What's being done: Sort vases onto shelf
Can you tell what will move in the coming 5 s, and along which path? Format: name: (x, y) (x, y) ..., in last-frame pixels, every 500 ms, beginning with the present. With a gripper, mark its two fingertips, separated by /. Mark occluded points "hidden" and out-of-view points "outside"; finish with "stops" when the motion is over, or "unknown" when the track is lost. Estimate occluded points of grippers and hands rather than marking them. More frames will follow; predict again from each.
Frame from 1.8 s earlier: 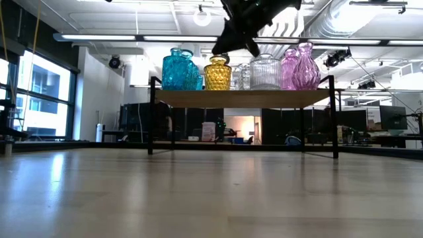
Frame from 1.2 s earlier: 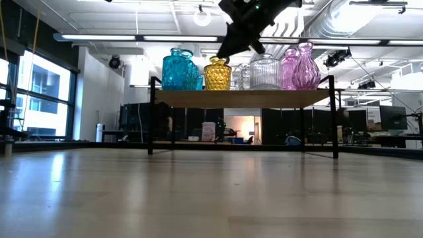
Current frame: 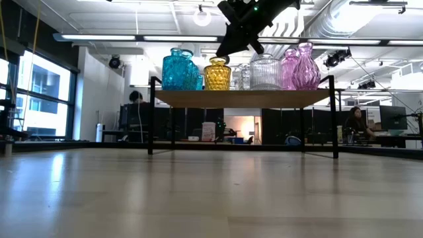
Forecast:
robot's right gripper: (217, 56)/(217, 56) (207, 22)/(207, 22) (263, 24)/(263, 24) (280, 14)/(280, 14) (289, 49)/(289, 49) (271, 64)/(271, 64) (269, 70)/(269, 70) (268, 74)/(268, 74) (268, 75)/(268, 75) (256, 66)/(256, 66) outside

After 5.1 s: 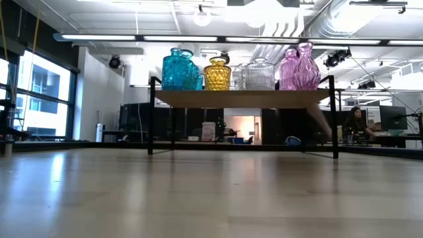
tall yellow glass vase: hidden hidden hidden hidden hidden hidden hidden hidden hidden (140, 49) (189, 40)
robot's left gripper: outside outside outside outside outside outside outside outside outside (133, 37)/(131, 34) (177, 31)/(178, 29)

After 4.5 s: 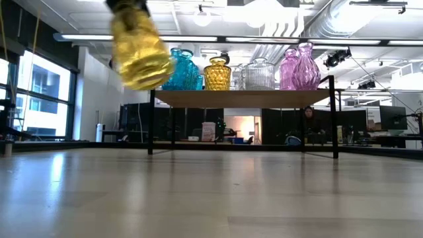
tall yellow glass vase: (140, 49) (189, 40) (196, 40) (195, 41) (195, 41) (196, 40) (205, 42) (211, 47) (211, 50) (213, 50) (218, 50)
robot's left gripper: (133, 37)/(131, 34) (177, 31)/(178, 29) (185, 30)/(185, 29) (185, 32)/(185, 31) (185, 31)/(185, 30) (185, 32)/(185, 30) (190, 32)/(190, 30) (198, 40)/(198, 39) (199, 42)/(199, 41) (204, 44)/(204, 43) (206, 48)/(206, 47)
robot's right gripper: outside outside outside outside outside outside outside (232, 9)/(232, 9) (222, 33)/(222, 33) (227, 46)/(227, 46) (230, 55)/(230, 55)

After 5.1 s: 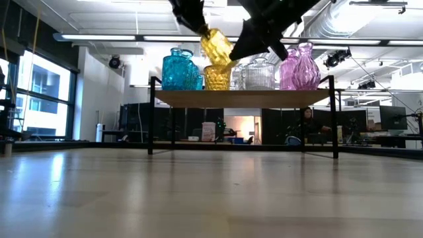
tall yellow glass vase: (219, 50) (208, 59) (211, 61) (213, 65) (213, 65) (217, 56) (211, 59) (207, 62) (210, 66) (213, 64) (213, 62)
robot's left gripper: (208, 41)/(208, 40) (199, 49)/(199, 48) (202, 50)/(202, 50) (205, 55)/(205, 55) (205, 55)/(205, 54) (209, 45)/(209, 44) (203, 48)/(203, 47) (201, 49)/(201, 48) (204, 53)/(204, 53) (205, 53)/(205, 53) (208, 48)/(208, 48)
robot's right gripper: (230, 57)/(230, 57) (224, 59)/(224, 59) (225, 61)/(225, 61) (225, 64)/(225, 64) (225, 64)/(225, 64) (225, 65)/(225, 65) (226, 64)/(226, 64) (219, 70)/(219, 70) stops

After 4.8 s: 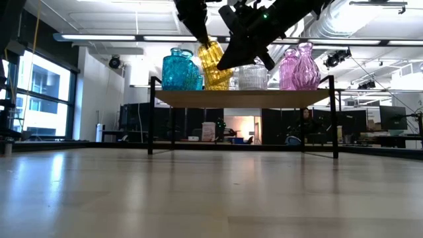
tall yellow glass vase: (213, 61) (211, 63) (210, 63) (210, 63) (209, 63) (208, 64) (208, 66) (205, 66) stops
robot's right gripper: (218, 69)/(218, 69) (218, 69)/(218, 69) (218, 69)/(218, 69) (218, 69)/(218, 69) (218, 69)/(218, 69) (211, 56)/(211, 56) (210, 53)/(210, 53) (210, 53)/(210, 53) (210, 53)/(210, 53) (212, 54)/(212, 54) (214, 56)/(214, 56)

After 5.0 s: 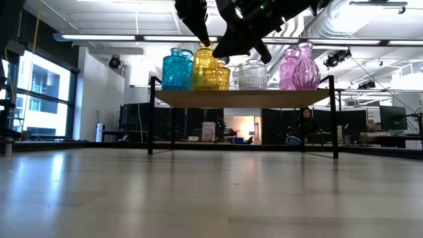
robot's left gripper: (209, 46)/(208, 46) (211, 45)/(211, 45) (210, 45)/(210, 46) (207, 38)/(207, 38) (192, 15)/(192, 13) outside (152, 12)/(151, 5) (172, 42)/(176, 39) (179, 45)/(179, 45) (192, 51)/(192, 51) (196, 59)/(196, 59)
robot's right gripper: (214, 56)/(214, 56) (214, 57)/(214, 57) (213, 45)/(213, 45) (214, 45)/(214, 45) (215, 22)/(215, 22) outside outside outside outside stops

